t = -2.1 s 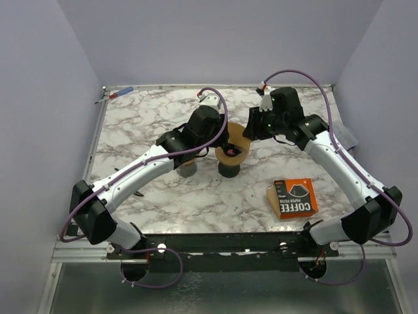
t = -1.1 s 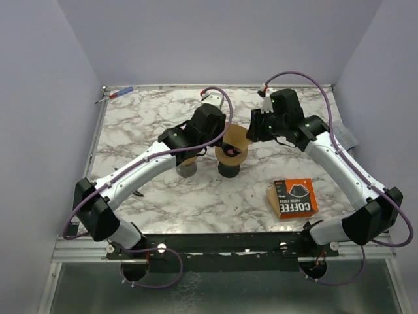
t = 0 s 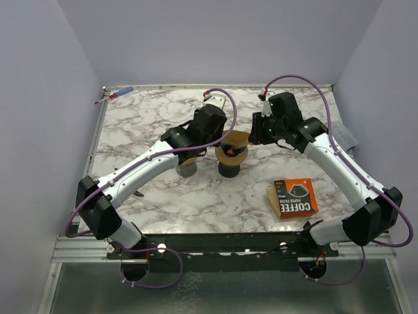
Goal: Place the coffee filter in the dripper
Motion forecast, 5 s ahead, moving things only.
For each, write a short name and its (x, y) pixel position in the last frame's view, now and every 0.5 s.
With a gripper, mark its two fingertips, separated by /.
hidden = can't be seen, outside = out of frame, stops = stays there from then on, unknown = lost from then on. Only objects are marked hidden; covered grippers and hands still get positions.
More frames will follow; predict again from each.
robot's left gripper: (205, 131)/(216, 134) (211, 130)/(227, 134) (213, 132)/(231, 137) (213, 133)/(231, 138) (214, 135)/(229, 140) (212, 138)/(224, 142) (213, 137)/(224, 141) (213, 135)/(231, 142) (215, 138)/(233, 144) (218, 140)/(230, 145) (219, 142)/(227, 145)
robot's right gripper: (251, 139)/(258, 137) (239, 137)/(249, 135) (234, 138)/(244, 135) (233, 143)/(243, 140) (234, 144)/(242, 142) (237, 144)/(245, 142) (241, 142)/(250, 140) (234, 144)/(245, 141) (234, 145)/(244, 142) (236, 145)/(244, 143) (238, 144)/(246, 142)

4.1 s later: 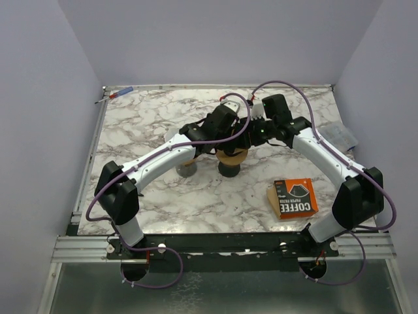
robot's left gripper: (216, 139)/(232, 144) (218, 141)/(228, 145) (219, 142)/(227, 145) (216, 141)/(229, 145) (213, 134)/(232, 140) (211, 133)/(229, 138) (210, 135)/(228, 140) (211, 136)/(228, 141) (210, 136)/(230, 142) (212, 127)/(233, 133) (213, 125)/(232, 131)
robot's right gripper: (235, 145)/(243, 143) (237, 144)/(245, 142) (237, 144)/(246, 141) (235, 142)/(246, 139) (239, 139)/(249, 136) (242, 135)/(251, 133) (242, 139)/(248, 139) (241, 141)/(248, 141) (239, 139)/(246, 138) (237, 139)/(244, 138) (236, 140)/(243, 139)

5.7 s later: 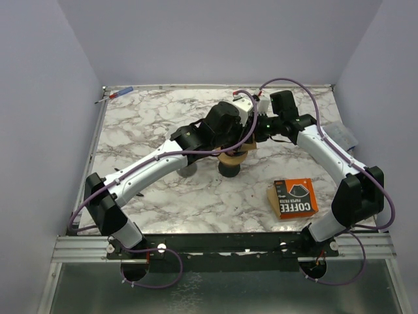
robot's left gripper: (239, 135)/(245, 138) (234, 139)/(237, 140) (230, 146)/(231, 147) (231, 145)/(232, 146) (229, 142)/(232, 144) (219, 128)/(241, 137) (206, 118)/(231, 123) (200, 117)/(224, 120) (202, 121)/(225, 125) (205, 124)/(228, 128) (212, 130)/(227, 133)
robot's right gripper: (235, 141)/(243, 140) (235, 141)/(243, 140) (236, 141)/(244, 139) (233, 144)/(240, 142) (234, 144)/(239, 143) (234, 144)/(239, 142) (232, 144)/(239, 142) (231, 144)/(238, 141) (229, 142)/(243, 137) (231, 139)/(246, 134) (232, 137)/(247, 132)

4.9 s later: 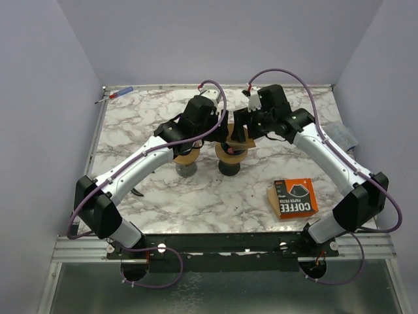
robot's left gripper: (211, 129)/(228, 133) (213, 132)/(226, 136) (214, 133)/(224, 136) (215, 134)/(223, 136) (213, 133)/(225, 136) (209, 131)/(230, 137) (212, 127)/(233, 133) (214, 117)/(233, 124) (237, 124)/(246, 129) (234, 134)/(235, 135) (228, 135)/(229, 136)
robot's right gripper: (232, 138)/(247, 132) (239, 133)/(254, 129) (246, 135)/(255, 133) (250, 135)/(253, 135) (250, 134)/(252, 134) (247, 134)/(254, 133) (245, 133)/(255, 131) (242, 128)/(250, 126) (231, 139)/(239, 136) (231, 141)/(241, 139) (230, 136)/(240, 134)

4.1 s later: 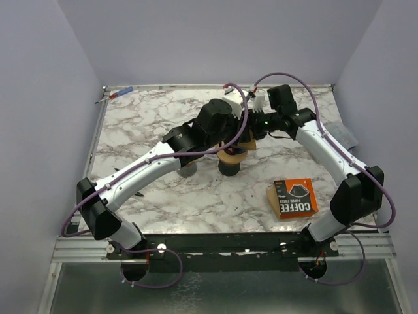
robot's left gripper: (239, 127)/(245, 130) (231, 136)/(233, 137) (226, 136)/(228, 136) (222, 134)/(230, 137) (229, 133)/(240, 137) (231, 137)/(238, 139) (227, 140)/(233, 142) (227, 142)/(232, 144) (228, 142)/(233, 144) (228, 138)/(235, 141) (226, 136)/(234, 139)
robot's right gripper: (231, 141)/(240, 139) (231, 141)/(241, 139) (230, 134)/(240, 132) (235, 130)/(245, 128) (242, 132)/(251, 132) (239, 137)/(246, 137) (238, 139)/(242, 139) (237, 139)/(244, 139) (237, 137)/(245, 137) (239, 131)/(249, 130) (239, 131)/(247, 131)

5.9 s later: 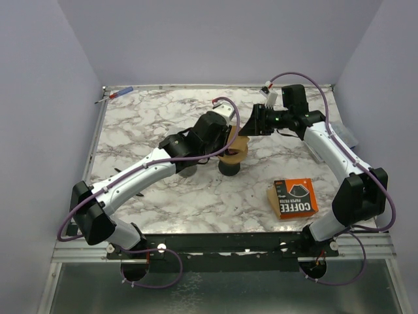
robot's left gripper: (221, 142)/(226, 144) (220, 148)/(224, 150) (220, 150)/(224, 152) (221, 150)/(224, 152) (222, 151)/(223, 152) (219, 149)/(228, 155) (216, 140)/(235, 152) (217, 132)/(234, 139) (220, 136)/(231, 141) (216, 138)/(233, 145) (217, 117)/(237, 124)
robot's right gripper: (239, 133)/(246, 133) (241, 133)/(246, 133) (242, 133)/(244, 134) (243, 133)/(243, 133) (243, 133)/(243, 133) (241, 134)/(245, 134) (240, 132)/(248, 132) (240, 130)/(247, 130) (240, 134)/(246, 134) (239, 135)/(247, 136) (241, 127)/(252, 126)

